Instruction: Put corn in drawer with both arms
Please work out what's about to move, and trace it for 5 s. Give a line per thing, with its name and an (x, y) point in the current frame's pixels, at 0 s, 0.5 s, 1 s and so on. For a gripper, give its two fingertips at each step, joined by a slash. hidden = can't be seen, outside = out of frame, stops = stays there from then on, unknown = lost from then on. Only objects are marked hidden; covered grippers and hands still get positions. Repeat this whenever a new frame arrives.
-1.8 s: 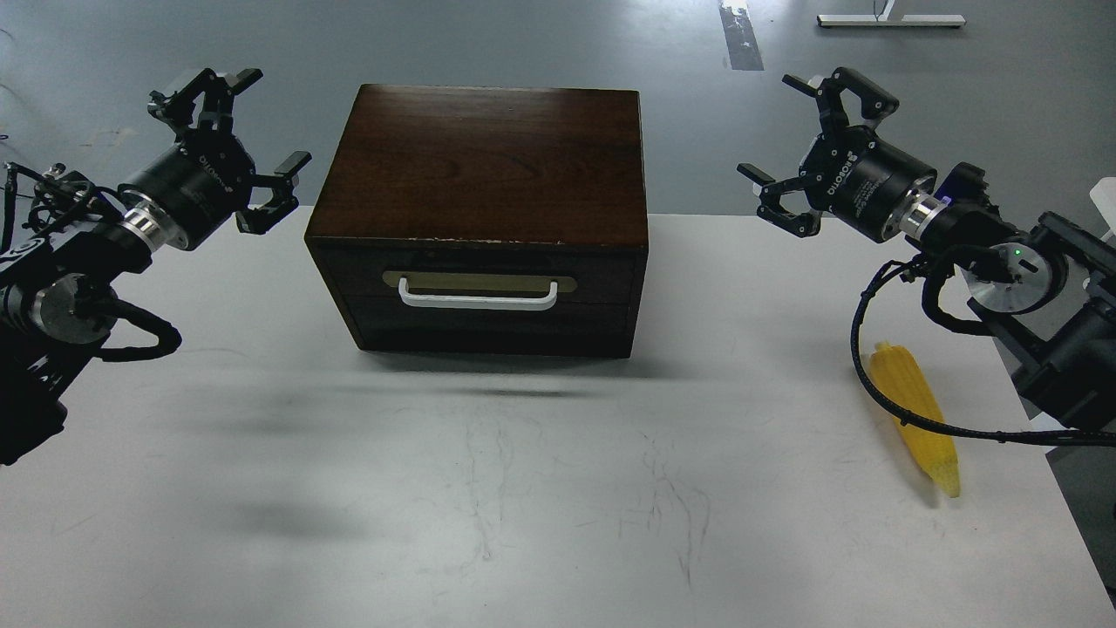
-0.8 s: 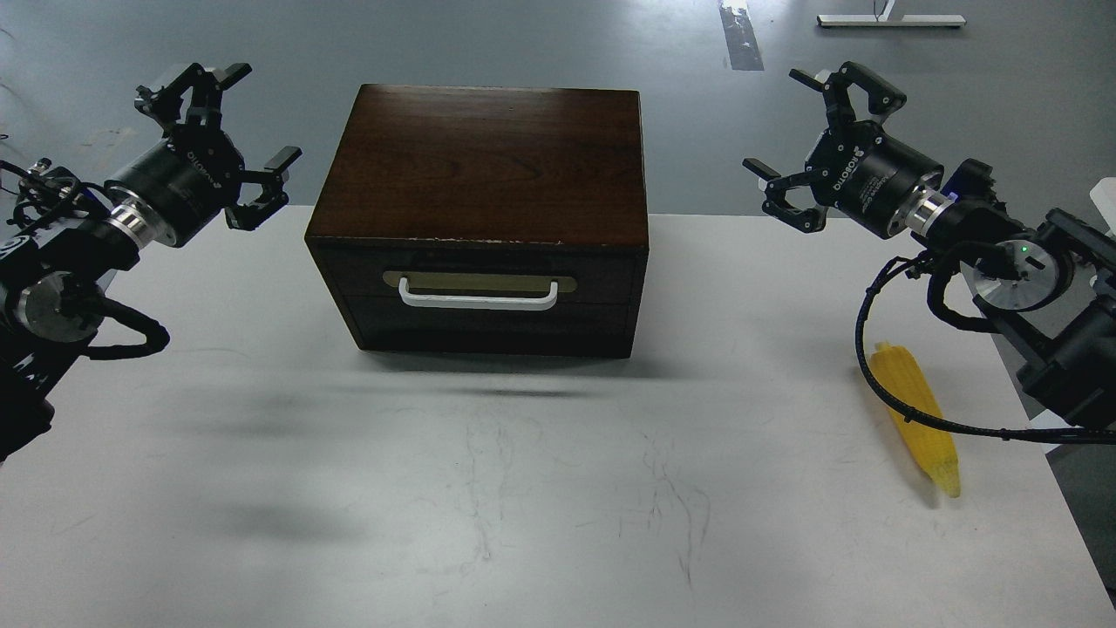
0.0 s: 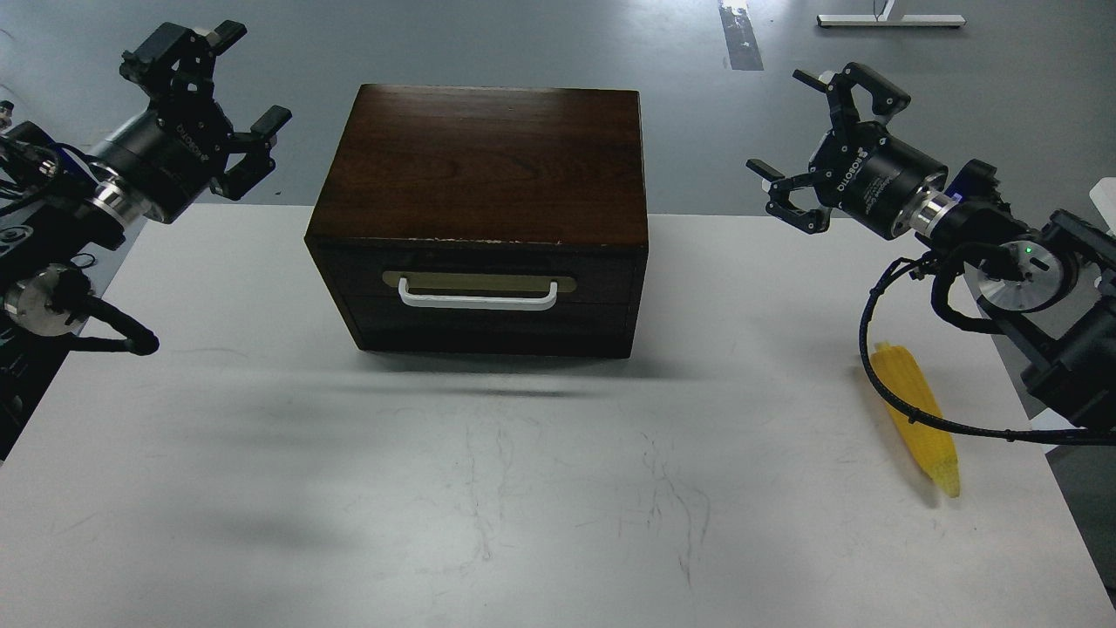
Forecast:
robot's left gripper: (223, 12)/(273, 93) outside/(258, 24) (460, 188)/(414, 107) (523, 312)/(506, 220) (533, 331)/(519, 245) (529, 320)/(513, 238) (519, 328)/(504, 247) (520, 331)/(504, 251) (508, 351)/(491, 273) (503, 344)/(485, 269) (496, 351)/(477, 277)
robot's right gripper: (802, 63)/(757, 145) (819, 59)/(772, 142) (837, 62)/(790, 145) (838, 64)/(790, 146) (839, 62)/(791, 145) (841, 62)/(793, 145) (841, 63)/(793, 145) (855, 60)/(806, 143) (862, 60)/(813, 143) stops

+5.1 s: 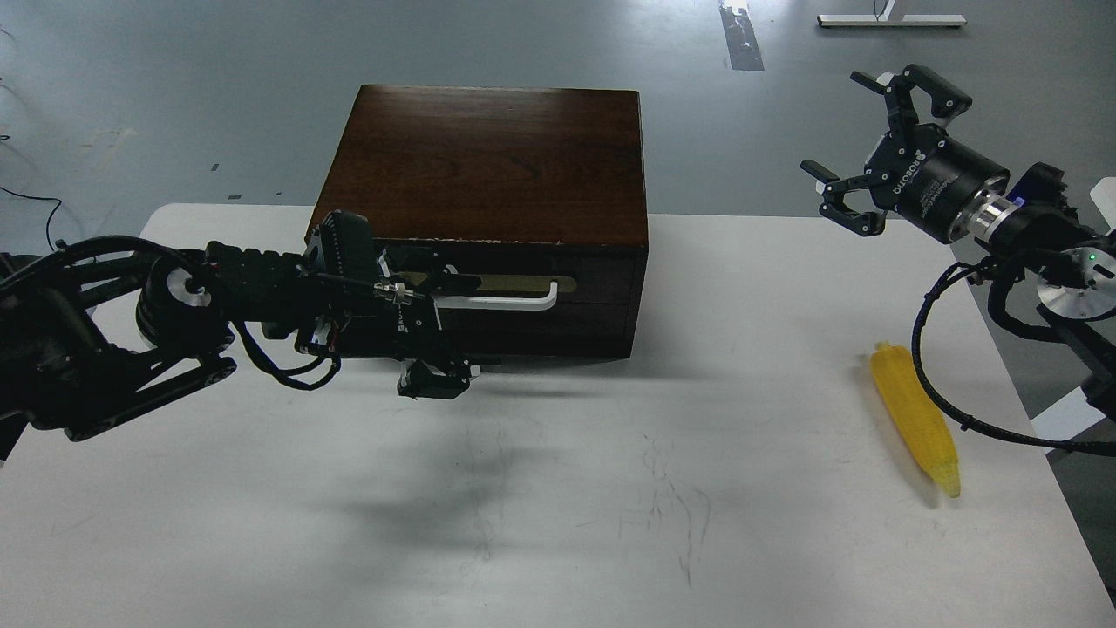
wooden drawer with white handle: (478, 265) (478, 265) (478, 265) (478, 269) (478, 279) (475, 295) (470, 307) (469, 318) (470, 330) stops
robot's left gripper: (496, 355)/(477, 281) (494, 361)/(475, 288) (496, 362)/(477, 288) (499, 381)/(483, 307) (508, 398)/(495, 321) (499, 429)/(489, 348) (488, 443)/(478, 361) (482, 468)/(473, 383) (498, 485)/(492, 396) (485, 498)/(480, 408) (485, 495)/(480, 404)

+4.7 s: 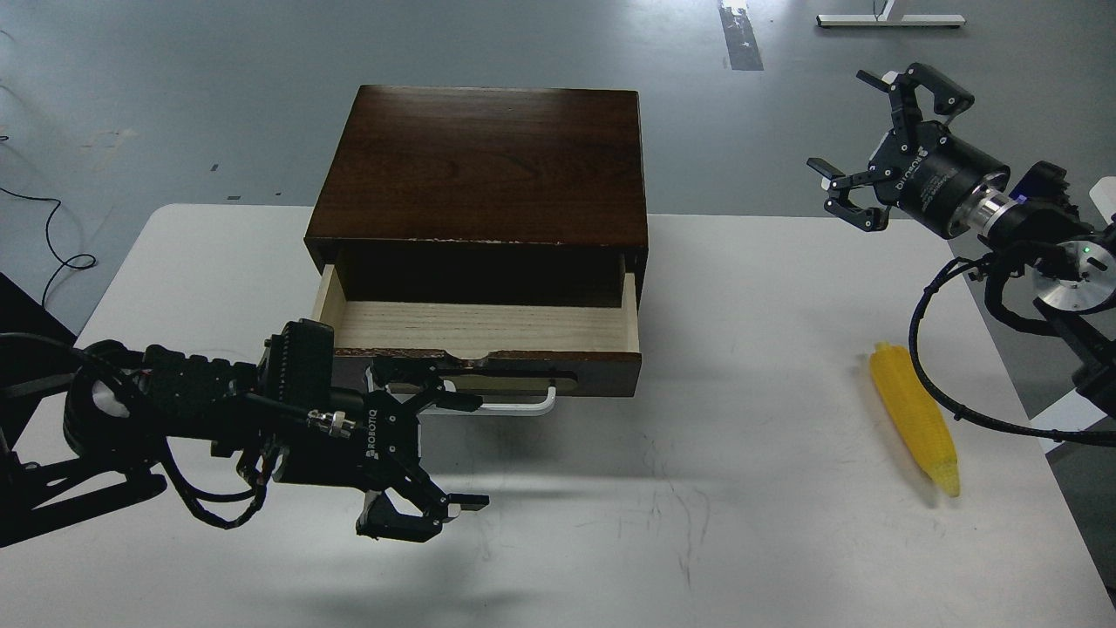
yellow corn cob: (915, 417) (915, 417) (915, 417) (915, 417) (915, 417) (915, 417) (915, 417) (914, 416) (910, 415) (910, 415) (821, 323)
robot's left gripper: (483, 497)/(477, 407) (489, 492)/(485, 398) (466, 444)/(459, 342) (374, 2)/outside outside/(201, 21) (208, 22)/(241, 102) (192, 15)/(228, 95) (187, 9)/(224, 89) (185, 6)/(223, 87) outside/(222, 81) outside/(220, 76)
robot's right gripper: (867, 63)/(818, 143) (868, 66)/(820, 146) (873, 68)/(825, 148) (854, 72)/(813, 154) (911, 85)/(888, 167) (935, 196)/(989, 222) (970, 327)/(1043, 324) (927, 368)/(991, 364) (907, 386)/(967, 380) (900, 402)/(945, 397) (860, 365)/(873, 363)

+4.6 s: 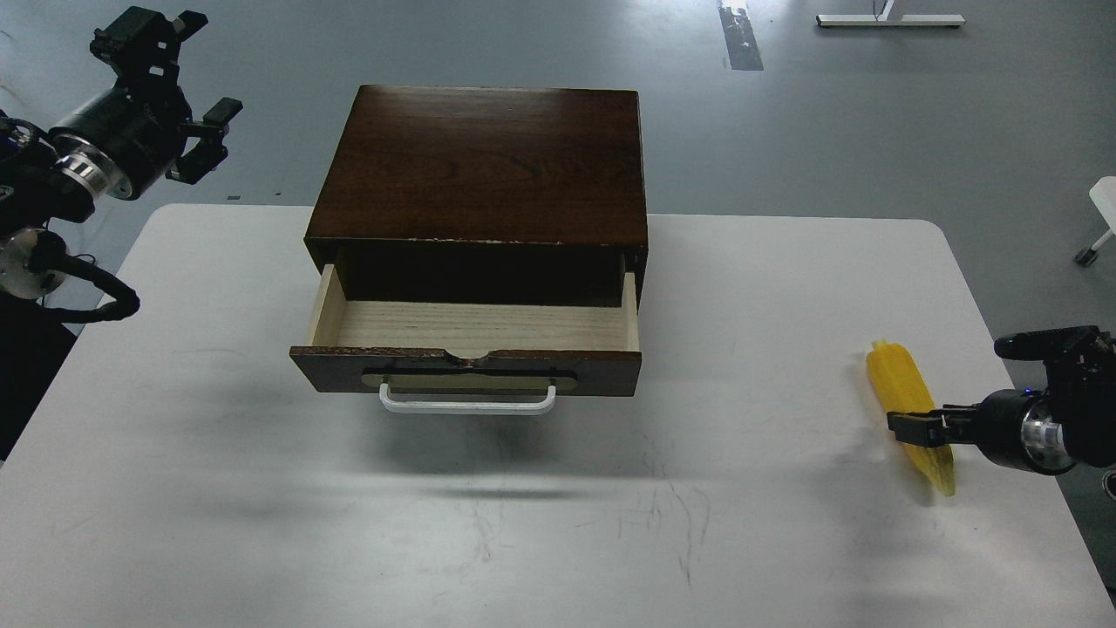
yellow corn cob: (910, 415) (785, 286) (660, 157) (567, 181) (523, 245) (496, 294) (488, 320) (476, 330) stops
robot's left gripper: outside/(221, 79) outside/(219, 74) outside/(202, 63) outside/(185, 55) outside/(163, 47) outside/(153, 45) outside/(158, 44) outside/(158, 42) outside/(198, 51) (169, 17)/(219, 98) (169, 31)/(219, 111)
robot's right gripper: (901, 407)/(926, 404) (840, 289)/(852, 285) (690, 152)/(696, 138) (567, 220)/(569, 204) (526, 269)/(527, 252) (529, 314)/(534, 240) (519, 312)/(528, 226) outside/(622, 17) outside/(822, 40) (903, 28)/(850, 116) (900, 33)/(847, 120)

